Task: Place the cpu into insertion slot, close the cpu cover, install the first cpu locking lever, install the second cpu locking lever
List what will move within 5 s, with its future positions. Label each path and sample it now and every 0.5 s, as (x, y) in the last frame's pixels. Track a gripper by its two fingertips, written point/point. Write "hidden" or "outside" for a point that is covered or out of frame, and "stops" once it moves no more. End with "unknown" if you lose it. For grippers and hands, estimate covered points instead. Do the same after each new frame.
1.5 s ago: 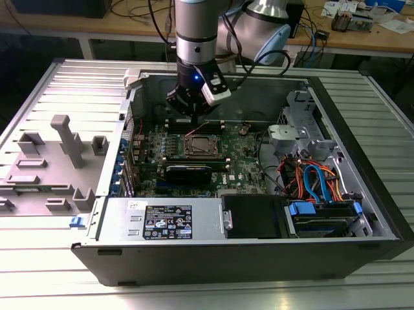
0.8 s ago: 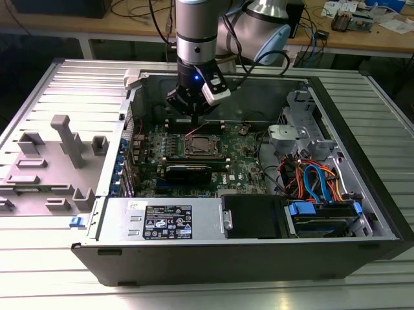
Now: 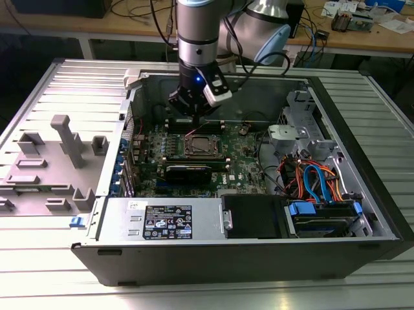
gripper: (196, 127)/(196, 127) (198, 127)/(198, 127) (199, 128)/(199, 128) (200, 129)/(200, 129) (202, 131)/(202, 131) (201, 131)/(201, 131) (199, 131)/(198, 131) (201, 130)/(200, 130) (203, 131)/(203, 131) (205, 131)/(205, 131) (207, 132)/(206, 132)

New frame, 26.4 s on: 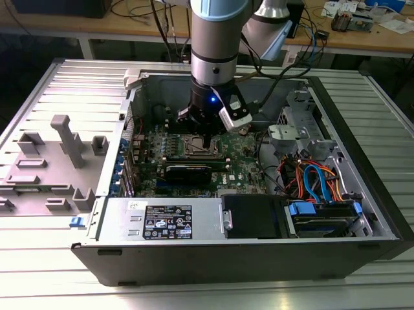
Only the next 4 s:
gripper: (207, 145)/(206, 145) (204, 143)/(203, 143) (203, 146)/(203, 146) (201, 147)/(201, 147) (199, 148)/(199, 148) (197, 149)/(197, 149) (196, 151)/(195, 151) (194, 151)/(194, 151) (192, 151)/(191, 151)

